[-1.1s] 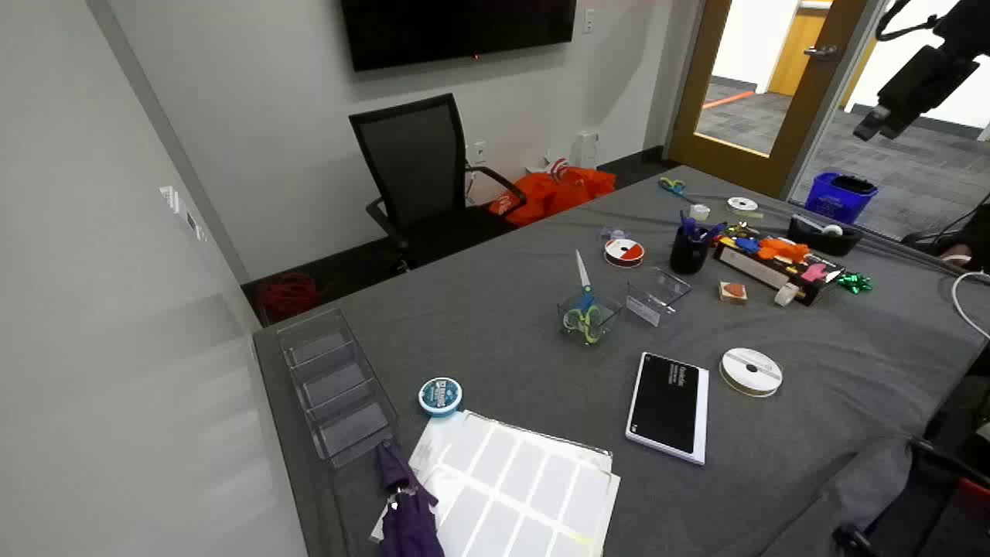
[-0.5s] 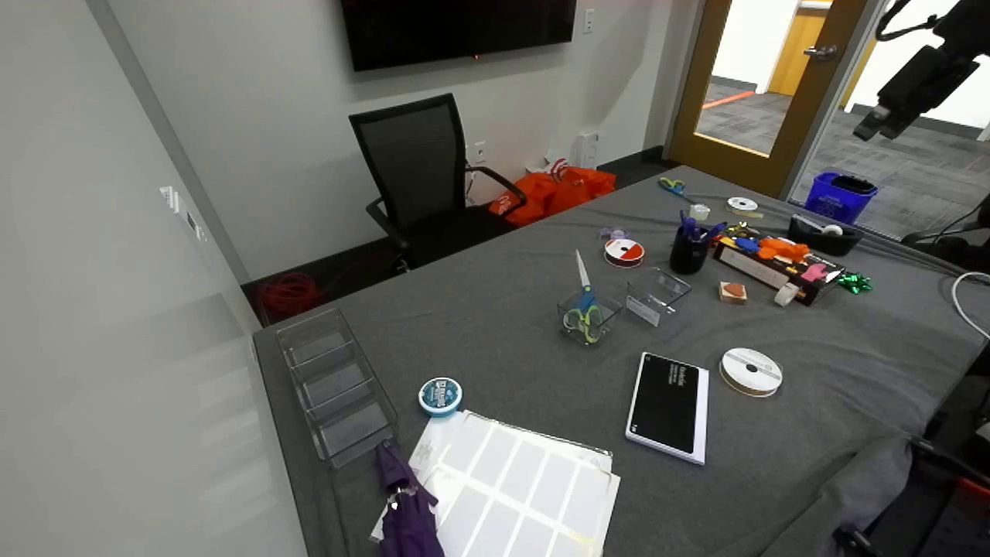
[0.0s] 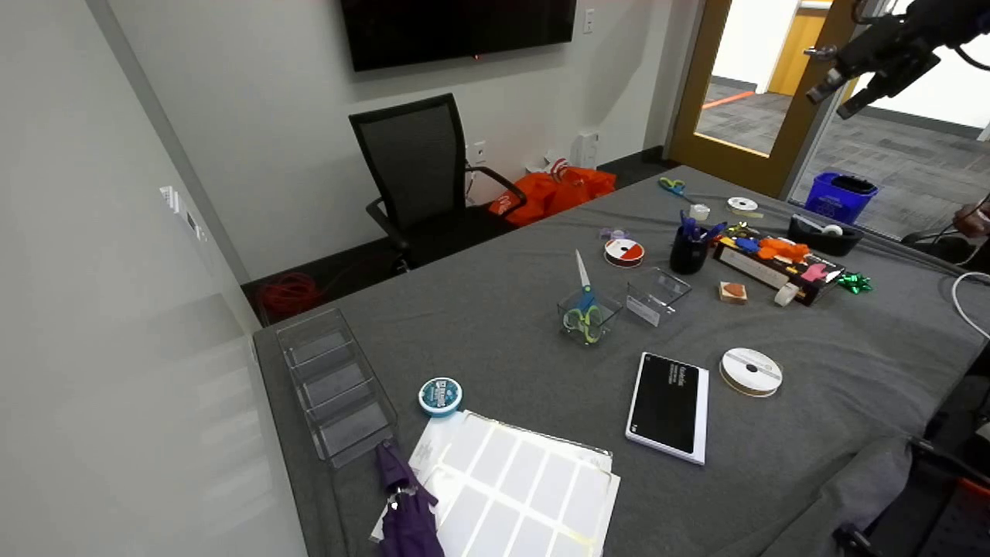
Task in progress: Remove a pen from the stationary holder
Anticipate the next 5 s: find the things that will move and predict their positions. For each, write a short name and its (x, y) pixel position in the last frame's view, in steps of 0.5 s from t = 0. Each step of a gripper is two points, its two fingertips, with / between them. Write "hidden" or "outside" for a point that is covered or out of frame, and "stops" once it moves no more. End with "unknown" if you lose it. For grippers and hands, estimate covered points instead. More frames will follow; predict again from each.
gripper: (842, 111)/(815, 99) (795, 126)/(758, 117) (770, 149)/(732, 141) (761, 158)/(721, 151) (769, 167)/(724, 165) (767, 168)/(722, 165) (761, 193)/(718, 191) (750, 209)/(708, 208) (746, 213)/(706, 212) (749, 223)/(709, 222) (737, 228)/(716, 228)

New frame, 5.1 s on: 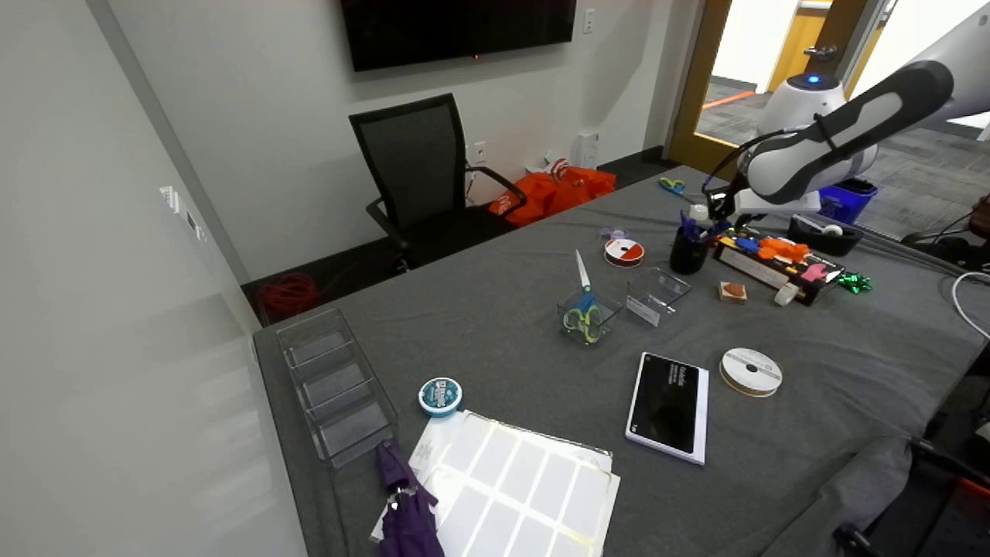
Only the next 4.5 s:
blue-capped marker pen: (702, 244) (701, 244) (701, 238) (702, 227) (707, 217) (733, 220) (747, 237) (742, 259) (736, 292) (736, 316)
gripper: (736, 228)/(716, 228) (731, 231)/(717, 231) (725, 227)/(717, 227) (723, 215)/(715, 215) (725, 205)/(717, 205) (755, 213)/(747, 213) (778, 239)/(771, 241) (764, 260)/(757, 261) (767, 271)/(755, 274) (789, 263)/(761, 271)

